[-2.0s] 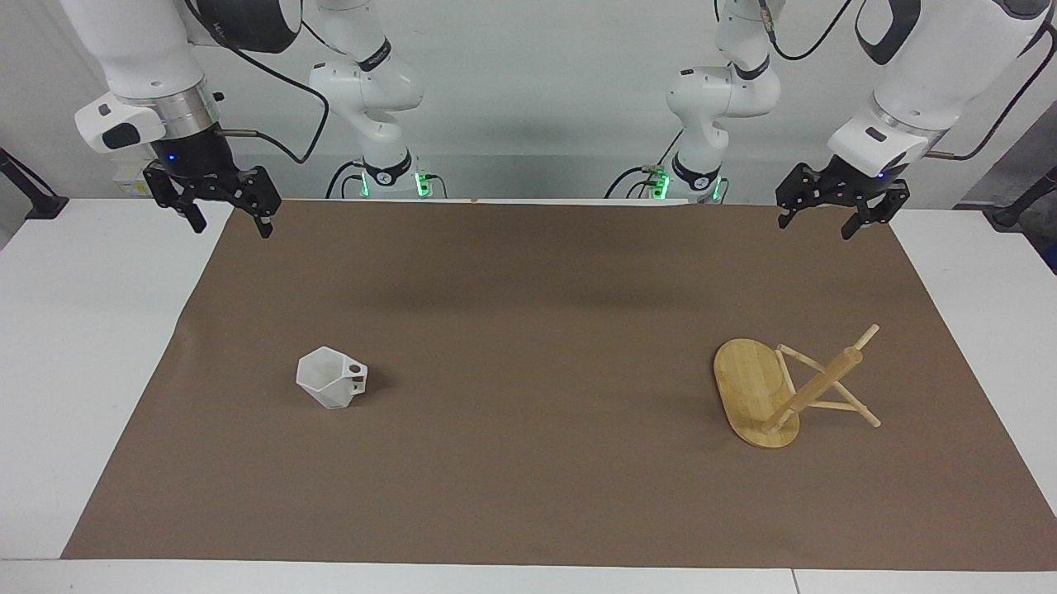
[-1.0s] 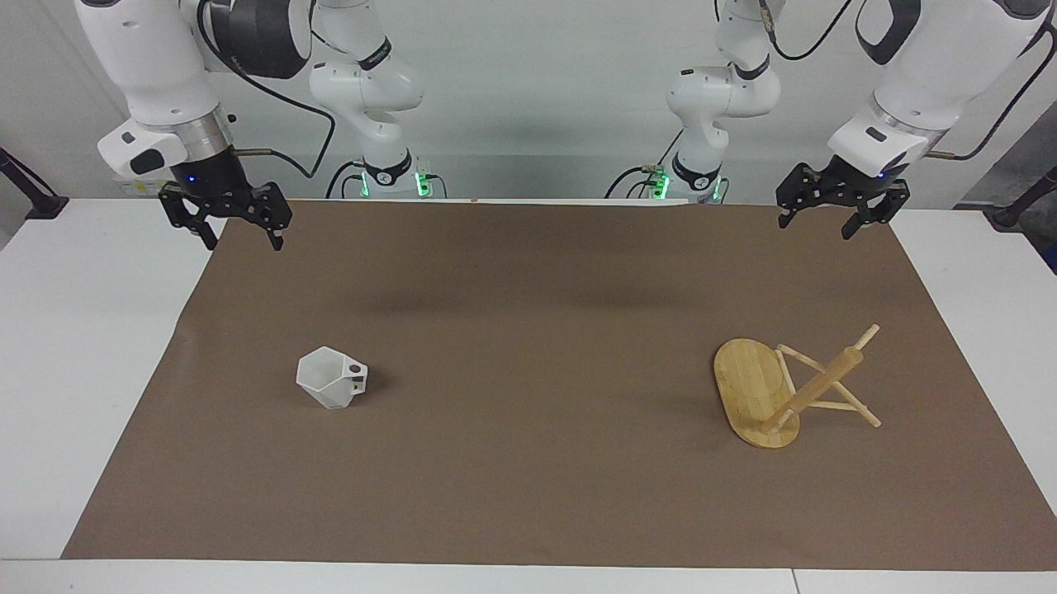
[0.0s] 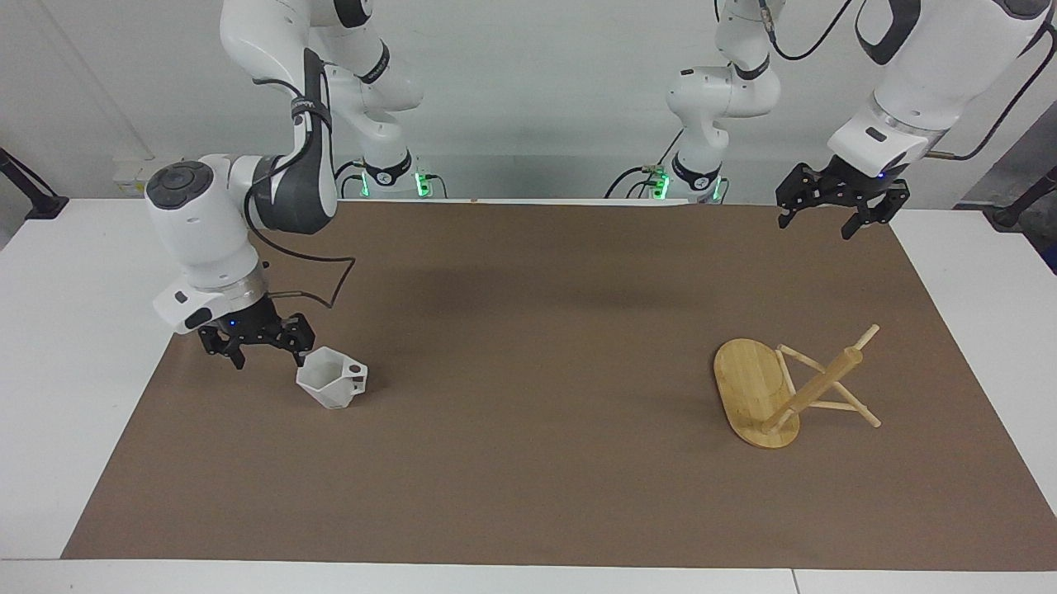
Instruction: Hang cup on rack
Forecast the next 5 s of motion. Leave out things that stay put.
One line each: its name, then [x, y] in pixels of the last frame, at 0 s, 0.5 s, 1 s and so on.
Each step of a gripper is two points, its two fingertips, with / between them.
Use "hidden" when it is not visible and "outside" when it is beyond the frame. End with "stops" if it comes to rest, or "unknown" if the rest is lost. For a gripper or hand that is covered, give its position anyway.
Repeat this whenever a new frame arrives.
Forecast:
white hexagonal cup: [332, 378] [332, 378] [332, 378] [332, 378] [340, 382] [361, 381] [465, 354] [545, 314] [662, 232] [686, 221] [684, 224]
robot's left gripper: [785, 223]/[843, 232] [785, 223]/[843, 232] [785, 223]/[843, 232] [782, 223]/[841, 232] [787, 226]/[845, 231] [795, 229]/[853, 232] [790, 232]/[842, 230] [772, 252]/[802, 235] [755, 272]/[758, 238] [751, 276]/[733, 230] [734, 270]/[715, 221]
robot's right gripper: [243, 365]/[299, 363] [265, 386]/[317, 385] [272, 388]/[322, 387] [293, 391]/[318, 391] [323, 392]/[326, 392] [332, 387]/[336, 386] [456, 360]/[460, 359] [560, 303]/[563, 301] [637, 254]/[639, 251] [659, 243]/[662, 240] [658, 245]/[661, 243]

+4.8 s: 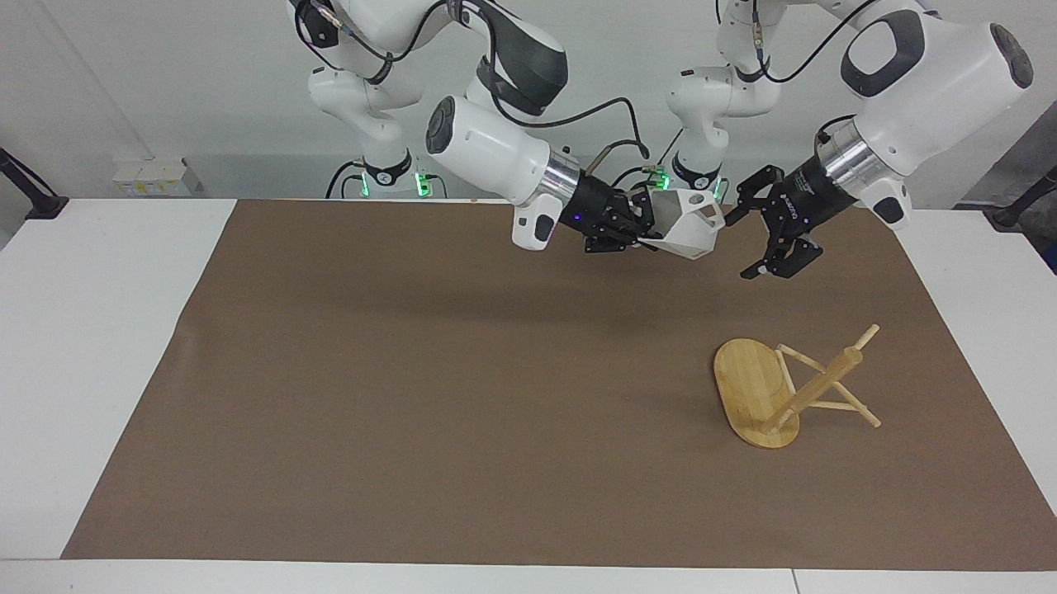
white hexagonal cup: [684, 223] [684, 224] [682, 226] [681, 227] [680, 228] [678, 229] [677, 229] [676, 231] [675, 234] [678, 241] [697, 271]
robot's left gripper: [748, 274]/[728, 226] [723, 264]/[705, 214] [711, 263]/[692, 215] [711, 267]/[689, 219] [699, 266]/[678, 217] [690, 264]/[672, 226] [689, 264]/[673, 227] [692, 265]/[675, 230] [693, 267]/[676, 233] [706, 279]/[684, 245] [732, 307]/[701, 277]
robot's right gripper: [658, 245]/[661, 242] [658, 245]/[661, 243] [656, 247]/[659, 245] [654, 249]/[657, 246] [652, 250]/[655, 248] [651, 252]/[653, 250] [651, 252]/[654, 249] [647, 258]/[655, 252] [603, 282]/[642, 250] [474, 336]/[524, 312] [333, 347]/[392, 340]

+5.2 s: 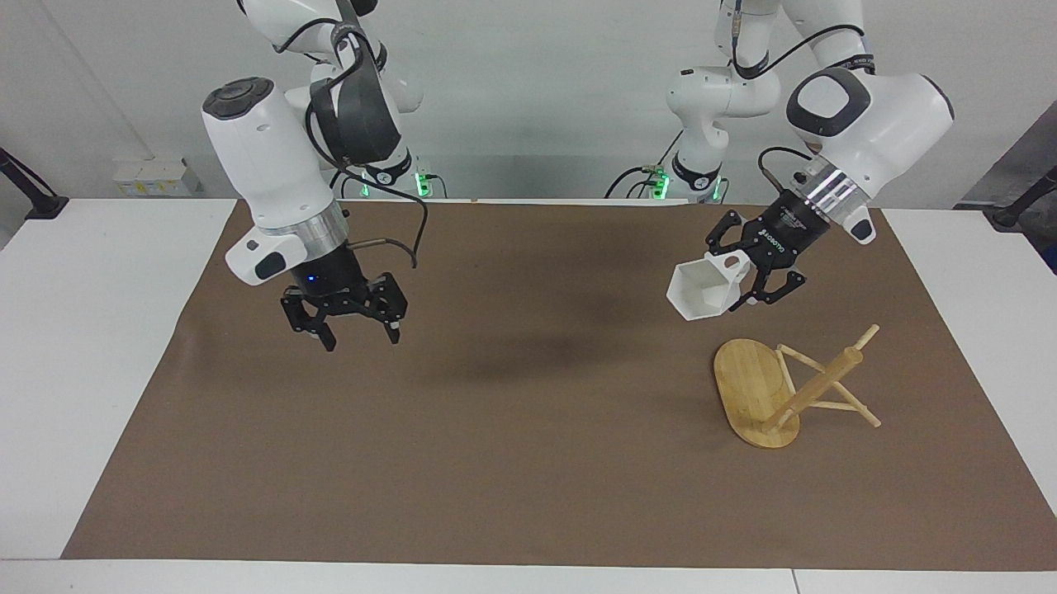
white hexagonal cup: [707, 287] [720, 327] [730, 343] [745, 358] [772, 365] [783, 375] [788, 383] stops
robot's left gripper: [737, 317]/[706, 288] [742, 337]/[709, 311] [752, 352]/[718, 330] [770, 359]/[734, 340] [776, 361]/[742, 344] [785, 361]/[751, 347] [803, 355]/[754, 331] [813, 346]/[766, 310] [819, 323]/[798, 287] [822, 300]/[841, 279] [825, 254]/[875, 247]
robot's right gripper: [302, 330]/[361, 328] [217, 258]/[276, 265] [188, 257]/[245, 264] [175, 271]/[234, 279] [167, 268]/[226, 277] [164, 251]/[224, 260] [178, 253]/[238, 260] stops

